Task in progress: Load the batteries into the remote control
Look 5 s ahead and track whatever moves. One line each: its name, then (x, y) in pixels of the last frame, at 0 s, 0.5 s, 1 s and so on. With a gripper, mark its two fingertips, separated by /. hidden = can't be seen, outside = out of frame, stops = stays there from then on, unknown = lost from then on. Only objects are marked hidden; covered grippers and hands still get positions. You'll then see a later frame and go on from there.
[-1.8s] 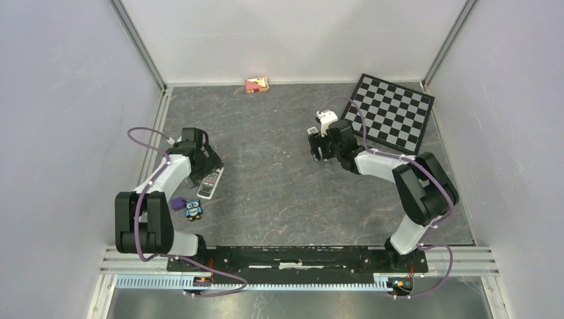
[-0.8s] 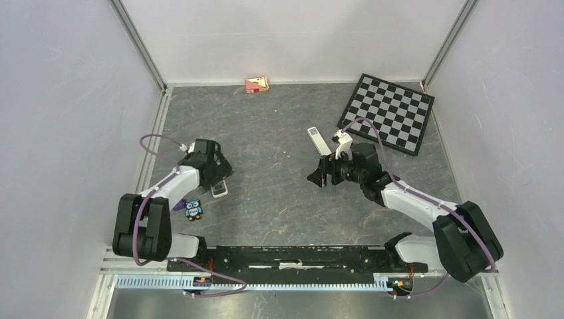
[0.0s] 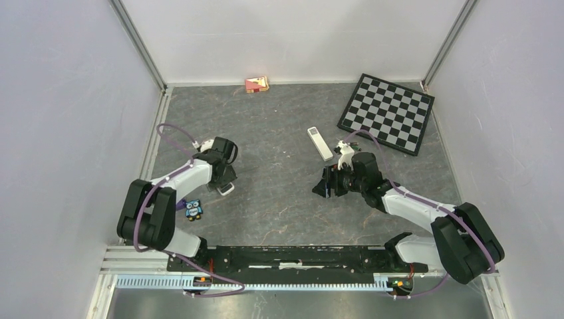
wide white remote control: (220, 179) (253, 178) (281, 164) (288, 154) (291, 153) (295, 152) (296, 155) (297, 161) (300, 170) (303, 179) (302, 178)
robot's left gripper: (216, 187)/(229, 180) (254, 188)/(266, 183) (279, 170)/(286, 166) (286, 163)/(290, 159) (285, 163)/(291, 159) (277, 154)/(294, 159) (284, 161)/(293, 165) (288, 160)/(291, 161) (293, 174)/(295, 175) (294, 183)/(295, 185) (293, 183)/(294, 185)
robot's right gripper: (313, 190)/(325, 185) (306, 179)/(318, 176) (294, 154)/(299, 158) (286, 148)/(290, 155) (288, 141)/(290, 147) (295, 144)/(299, 153) (293, 148)/(297, 158) (298, 144)/(308, 156) (303, 165)/(312, 157) (310, 185)/(309, 172) (312, 185)/(311, 183)

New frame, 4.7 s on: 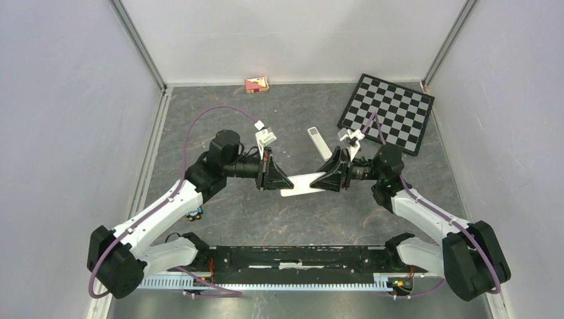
wide white remote control: (304, 183) (300, 173) (295, 162) (291, 151) (290, 153) (289, 155) (287, 153) stops
small white battery cover: (319, 181) (314, 175) (310, 168) (305, 162) (304, 166) (303, 167) (301, 165) stops
robot's left gripper: (293, 183)/(293, 185) (295, 168)/(299, 177) (293, 155)/(298, 154) (294, 148)/(295, 147) (293, 151)/(293, 150) (291, 153)/(292, 152) (289, 151)/(290, 150) stops
robot's right gripper: (310, 184)/(310, 178) (309, 178)/(308, 177) (305, 154)/(305, 153) (299, 151)/(299, 151) (299, 156)/(300, 156) (302, 158)/(302, 158) (301, 159)/(301, 159) (298, 156)/(300, 157) (299, 161)/(302, 163) stops

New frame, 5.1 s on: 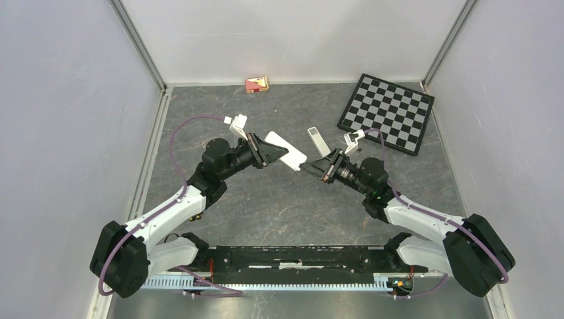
wide white remote control: (285, 151) (285, 151) (285, 151) (285, 151) (280, 159) (274, 163) (269, 161) (273, 162) (282, 168) stops
small white battery cover: (299, 163) (298, 164) (298, 164) (297, 165) (299, 171) (304, 185) (307, 191) stops
robot's left gripper: (286, 150)/(288, 150) (285, 151)/(287, 151) (286, 151)/(288, 150) (286, 152)/(288, 151) (280, 157)/(283, 156) (271, 165)/(274, 164) (266, 159)/(269, 159) (273, 161)/(276, 161) (284, 167)/(285, 169) stops
robot's right gripper: (300, 166)/(300, 166) (300, 166)/(300, 166) (299, 166)/(299, 167) (297, 167)/(298, 168) (297, 168)/(297, 168) (304, 188)/(304, 188) (312, 174)/(317, 175) (347, 143)/(357, 143) (348, 146)/(359, 141) (352, 151)/(359, 146) (352, 150)/(352, 150)

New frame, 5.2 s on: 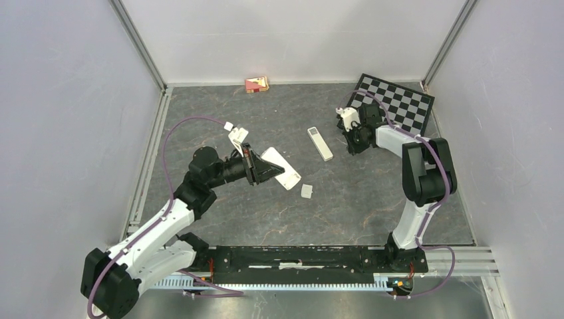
wide white remote control: (281, 168) (280, 167) (291, 177) (290, 180) (287, 180) (287, 185) (278, 182) (272, 180) (265, 176) (260, 173) (256, 172)
green and black battery: hidden (325, 148) (310, 163) (307, 172) (300, 199) (300, 240) (323, 283) (355, 299) (378, 309) hidden hidden
robot's left gripper: (282, 167)/(284, 168) (280, 166)/(283, 166) (291, 177)/(292, 177) (291, 180)/(292, 180) (288, 180)/(289, 179) (287, 187)/(288, 186) (275, 182)/(277, 180) (270, 181)/(272, 180) (264, 176)/(266, 174) (257, 172)/(259, 171) (254, 171)/(257, 170)
robot's right gripper: (350, 151)/(350, 151) (328, 150)/(328, 150) (313, 164)/(313, 164) (311, 171)/(311, 171) (296, 189)/(296, 189) (293, 192)/(293, 192) (294, 198)/(295, 184) (314, 202)/(324, 192) (336, 197)/(350, 194) (342, 196)/(356, 195) (342, 197)/(353, 197)

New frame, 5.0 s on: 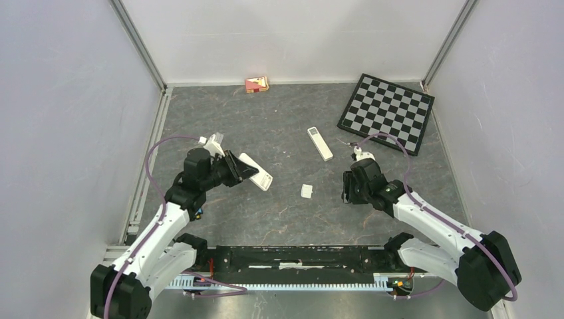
wide white remote control: (256, 172) (256, 173) (257, 174) (256, 174) (252, 174) (252, 174) (275, 198) stops
robot's left gripper: (254, 171)/(257, 170) (255, 172)/(257, 171) (257, 174)/(260, 174) (256, 173)/(258, 172) (251, 174)/(254, 173) (252, 174)/(254, 174) (275, 199)/(277, 198) (275, 200)/(281, 198) (250, 198)/(265, 193) (301, 231)/(318, 241) (364, 278)/(381, 297)
robot's right gripper: (343, 196)/(354, 196) (340, 201)/(352, 201) (337, 196)/(349, 195) (323, 211)/(337, 206) (335, 234)/(353, 228) (351, 242)/(369, 235) (342, 210)/(362, 206) (331, 194)/(351, 193) (330, 189)/(349, 188) (351, 162)/(369, 164) (374, 147)/(394, 148)

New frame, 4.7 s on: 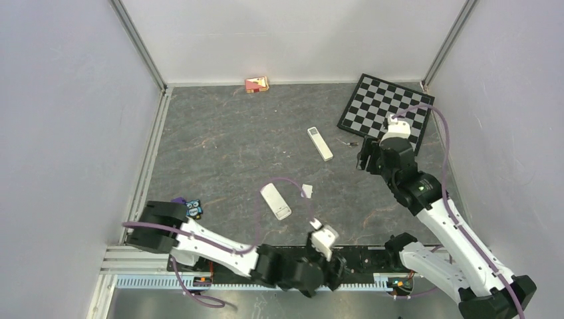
robot's left gripper: (332, 253)/(350, 269) (381, 296)/(397, 316) outside (392, 314)/outside (395, 318)/outside (394, 318)/(396, 318) (391, 314)/(393, 315) (358, 281)/(359, 282) (321, 238)/(322, 239) (312, 211)/(315, 212) (302, 203)/(314, 205)
robot's right gripper: (360, 154)/(379, 156) (383, 149)/(404, 150) (390, 148)/(411, 150) (391, 149)/(412, 150) (391, 148)/(412, 150) (394, 146)/(413, 148) (391, 150)/(409, 151) (387, 157)/(403, 158) (377, 174)/(391, 175) (366, 196)/(379, 197) (355, 200)/(367, 200)

